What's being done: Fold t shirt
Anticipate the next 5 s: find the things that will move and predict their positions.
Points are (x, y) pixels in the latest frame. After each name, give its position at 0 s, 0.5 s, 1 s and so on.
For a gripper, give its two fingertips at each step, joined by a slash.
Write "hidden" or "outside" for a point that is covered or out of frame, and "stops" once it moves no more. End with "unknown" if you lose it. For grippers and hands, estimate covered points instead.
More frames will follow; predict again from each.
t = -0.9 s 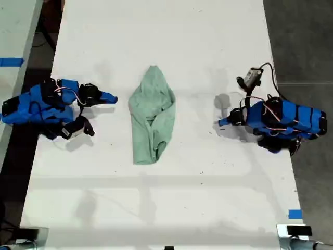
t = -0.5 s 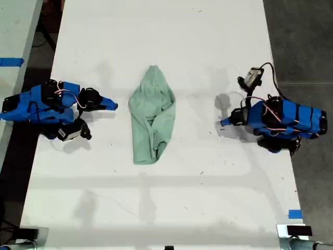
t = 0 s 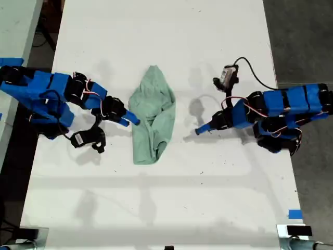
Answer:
green t-shirt: (152, 115) (152, 115) (152, 115) (151, 118) (151, 122) (150, 125) (151, 120) (152, 116) stops
left gripper: (139, 123)/(128, 124) (144, 139)/(132, 139) (146, 154)/(136, 153) (141, 157)/(138, 156) (137, 158)/(135, 158) (136, 150)/(134, 150) (137, 115)/(130, 117) (131, 100)/(124, 103) (122, 108)/(118, 111) (118, 103)/(116, 106) (118, 103)/(115, 106)
right gripper: (196, 131)/(198, 133) (175, 139)/(178, 142) (159, 146)/(162, 149) (159, 152)/(160, 154) (165, 159)/(167, 161) (166, 146)/(168, 148) (163, 114)/(165, 116) (179, 106)/(181, 108) (207, 117)/(209, 120) (219, 122)/(220, 124) (219, 123)/(220, 126)

